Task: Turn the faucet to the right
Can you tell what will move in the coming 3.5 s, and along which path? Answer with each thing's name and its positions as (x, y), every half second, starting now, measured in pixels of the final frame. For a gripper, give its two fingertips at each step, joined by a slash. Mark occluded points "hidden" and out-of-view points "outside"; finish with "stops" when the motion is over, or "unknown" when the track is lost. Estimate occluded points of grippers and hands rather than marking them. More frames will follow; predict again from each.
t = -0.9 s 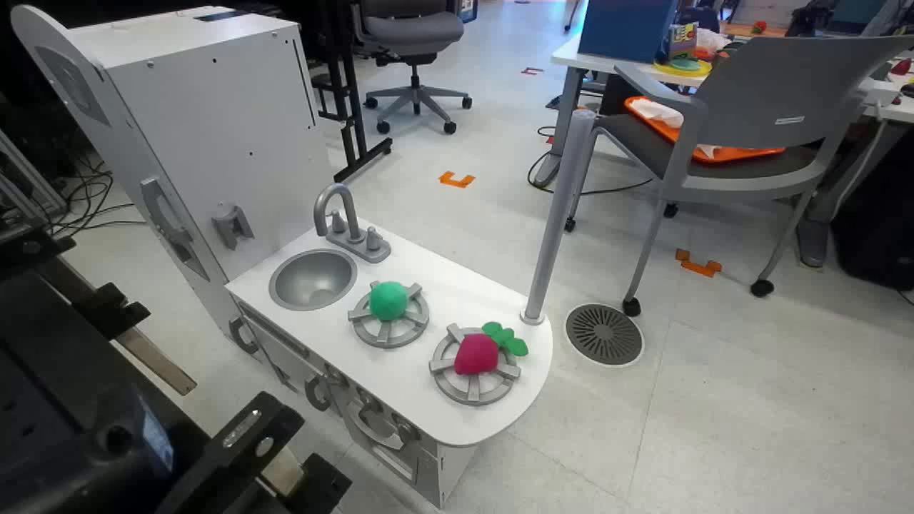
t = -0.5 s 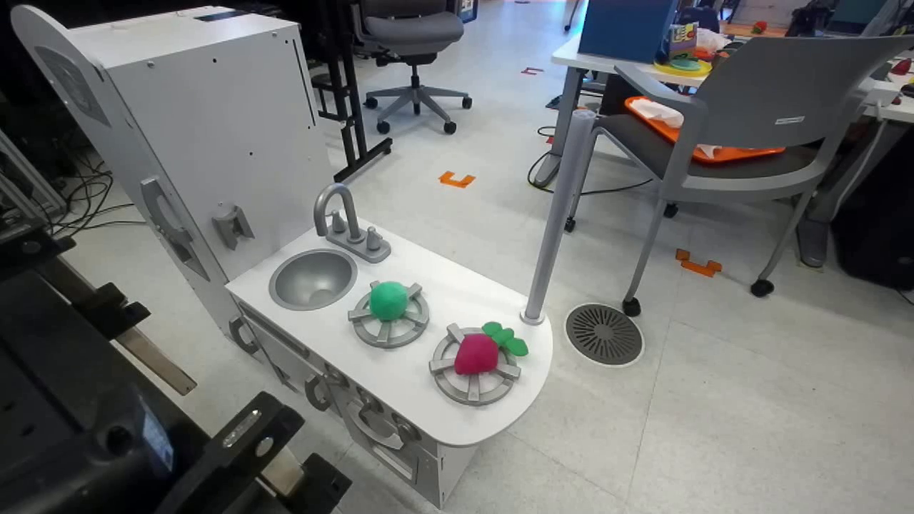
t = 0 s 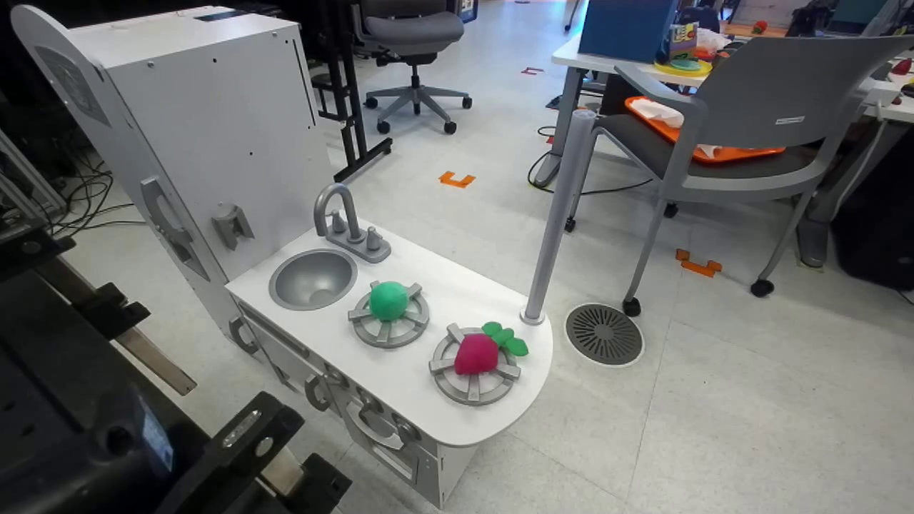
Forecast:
robot gripper: outside outside (263, 128)/(300, 137) (307, 194)/(340, 205) (308, 205)/(340, 217) (320, 212)/(351, 223) (341, 217)/(372, 228) (363, 222)/(393, 234)

